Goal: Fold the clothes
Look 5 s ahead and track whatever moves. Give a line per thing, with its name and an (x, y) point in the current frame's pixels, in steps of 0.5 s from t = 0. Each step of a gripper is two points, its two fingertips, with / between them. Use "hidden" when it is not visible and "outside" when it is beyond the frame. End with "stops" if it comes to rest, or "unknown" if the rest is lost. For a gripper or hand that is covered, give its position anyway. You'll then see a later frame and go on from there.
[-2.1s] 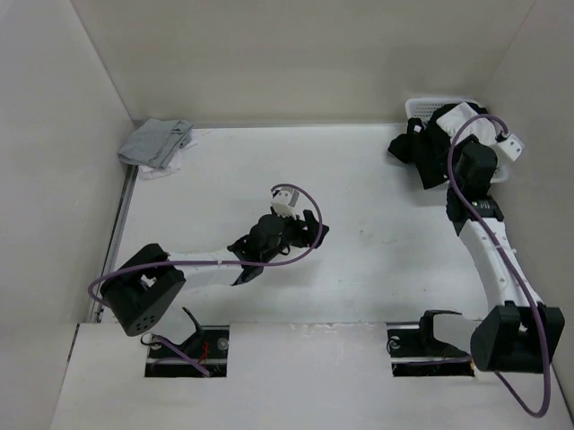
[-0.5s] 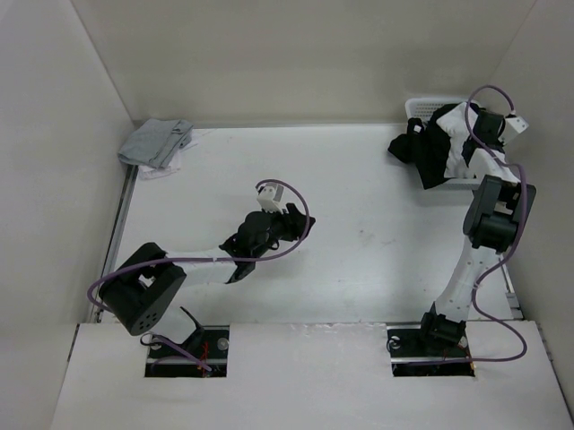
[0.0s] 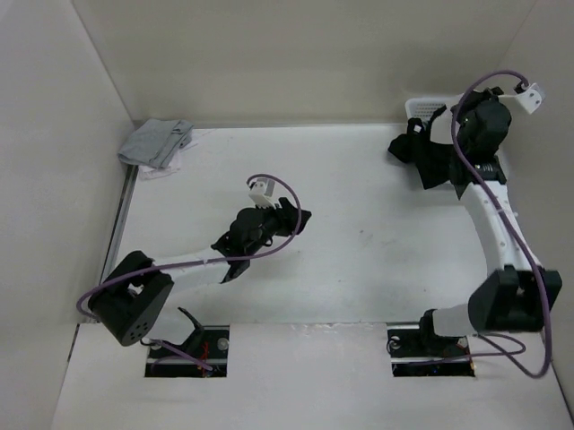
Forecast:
white tank top: (459, 131) (330, 225) (322, 235) (322, 235) (322, 235) (327, 234) (351, 233) (305, 226) (282, 240) (280, 255) (280, 255)
robot's left gripper: (296, 210)/(309, 211) (250, 195)/(264, 191) (282, 255)/(291, 256) (299, 271)/(309, 272) (306, 265)/(309, 265) (295, 244)/(297, 244) (271, 204)/(274, 205) (253, 200)/(257, 199) (216, 197)/(221, 196) (221, 224)/(231, 222) (242, 259)/(253, 257)
robot's right gripper: (472, 91)/(472, 91) (346, 184)/(355, 187) (349, 245)/(352, 246) (343, 248)/(354, 252) (344, 246)/(350, 249) (350, 231)/(350, 231) (355, 178)/(355, 178) (316, 130)/(316, 130) (263, 226)/(263, 226) (302, 257)/(306, 257) (325, 264)/(336, 264)

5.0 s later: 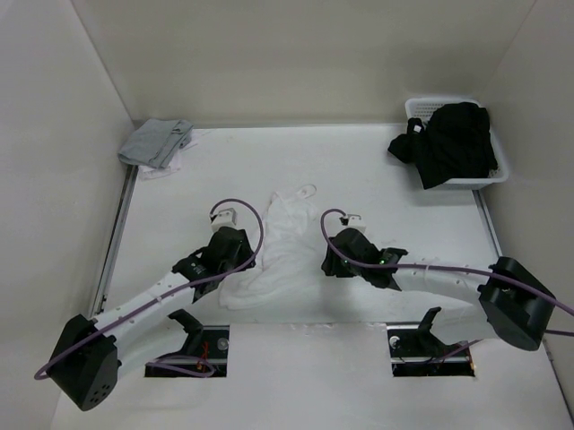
white tank top: (280, 255) (282, 257) (296, 260) (298, 261) (297, 250) (297, 237) (298, 237) (298, 237) (286, 269) (286, 275) (298, 271)
robot's left gripper: (242, 256)/(253, 254) (249, 258)/(262, 257) (250, 263)/(260, 262) (264, 275)/(268, 275) (253, 224)/(257, 224) (254, 226)/(258, 225) (254, 237)/(269, 237) (255, 234)/(257, 234) (253, 238)/(256, 237) (260, 205)/(263, 205) (258, 257)/(265, 257)
robot's right gripper: (323, 265)/(333, 266) (334, 267)/(334, 267) (353, 264)/(353, 264) (353, 256)/(353, 256) (350, 252)/(350, 252) (348, 252)/(348, 252) (346, 253)/(346, 253) (346, 257)/(346, 257) (343, 258)/(343, 258) (346, 254)/(346, 254) (358, 245)/(358, 245)

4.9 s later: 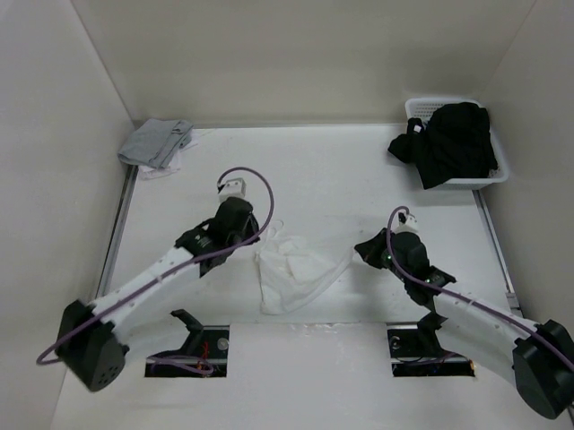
white tank top: (298, 271) (300, 271) (300, 271) (301, 269) (307, 234) (302, 220) (280, 198) (285, 151) (283, 210) (275, 250) (271, 245)
robot's left gripper: (252, 229)/(257, 229) (260, 298)/(273, 300) (261, 306)/(271, 307) (267, 304)/(270, 304) (244, 199)/(247, 199) (213, 165)/(215, 164) (211, 136)/(212, 134) (213, 126)/(214, 124) (221, 237)/(223, 235) (219, 256)/(221, 254) (207, 239)/(209, 237)
robot's right gripper: (355, 245)/(355, 245) (357, 246)/(357, 246) (357, 246)/(357, 246) (357, 245)/(357, 245) (373, 222)/(373, 222) (378, 198)/(378, 198) (345, 140)/(345, 140) (362, 138)/(362, 138) (345, 260)/(345, 260) (343, 273)/(343, 273) (330, 217)/(330, 217)

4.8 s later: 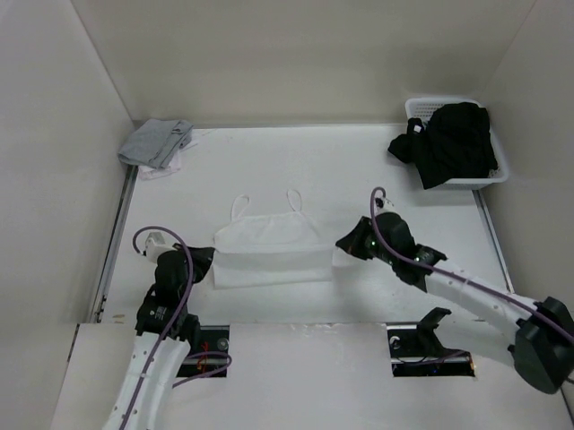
white tank top: (273, 249) (269, 239) (267, 233) (267, 233) (267, 233) (267, 233) (267, 233) (267, 233) (270, 237) (270, 254) (247, 279)
robot's left gripper: (209, 250)/(211, 248) (206, 227)/(207, 224) (208, 208)/(210, 204) (204, 231)/(210, 223) (213, 273)/(221, 265) (210, 268)/(216, 260) (212, 262)/(216, 257) (212, 262)/(215, 258) (215, 257)/(216, 255) (190, 221)/(191, 220) (211, 243)/(212, 242)
robot's right gripper: (337, 242)/(337, 242) (325, 207)/(325, 207) (318, 191)/(319, 191) (332, 224)/(332, 224) (324, 249)/(332, 250) (319, 243)/(324, 245) (320, 243)/(325, 244) (323, 245)/(324, 245) (326, 245)/(326, 245) (359, 244)/(359, 244) (340, 247)/(341, 247)

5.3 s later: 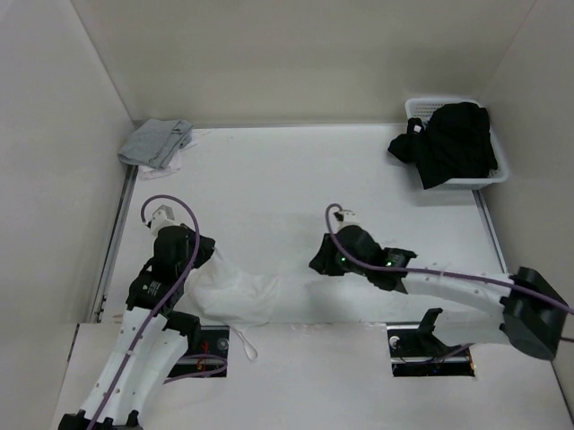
white tank top: (230, 291) (230, 291) (230, 291) (230, 291) (254, 266) (266, 263) (277, 274) (282, 248) (282, 231) (284, 237) (285, 242)
robot's left gripper: (210, 241)/(212, 240) (208, 238)/(209, 237) (208, 237)/(210, 235) (208, 236)/(209, 234) (195, 216)/(197, 215) (176, 241)/(178, 240) (213, 243)/(215, 241) (227, 202)/(229, 200) (224, 205)/(226, 203) (220, 225)/(221, 223) (215, 244)/(219, 240)
robot's right gripper: (310, 264)/(314, 264) (275, 277)/(283, 276) (273, 275)/(280, 275) (277, 275)/(277, 275) (316, 270)/(316, 270) (346, 301)/(346, 301) (342, 249)/(342, 249) (336, 199)/(336, 199) (341, 211)/(341, 211) (338, 241)/(338, 241) (340, 253)/(346, 254)

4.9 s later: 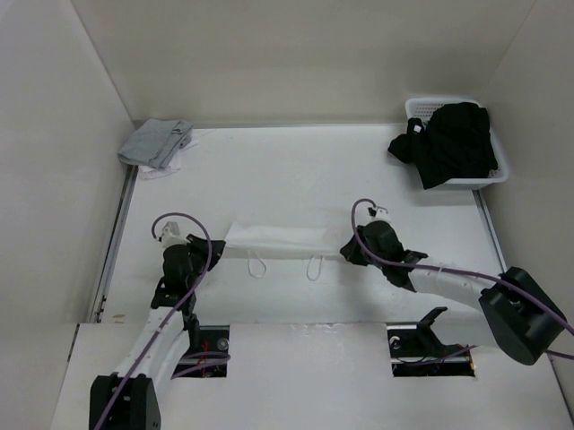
white tank top: (284, 242) (286, 244) (286, 244) (286, 244) (285, 245) (285, 246) (285, 246) (292, 248) (303, 248) (298, 247) (294, 247)
robot's left gripper: (220, 243)/(222, 241) (236, 235)/(241, 232) (247, 237)/(252, 233) (241, 233)/(246, 230) (268, 242)/(273, 240) (256, 248)/(261, 245) (267, 247)/(273, 245) (267, 242)/(272, 240) (267, 239)/(272, 237) (257, 236)/(261, 234) (257, 238)/(262, 236)
robot's right gripper: (341, 250)/(341, 250) (338, 236)/(338, 236) (333, 236)/(333, 236) (335, 236)/(335, 236) (330, 255)/(331, 255) (327, 252)/(335, 256) (331, 249)/(341, 254) (343, 253)/(343, 253) (350, 241)/(350, 241) (286, 228)/(287, 228) (285, 231)/(288, 231)

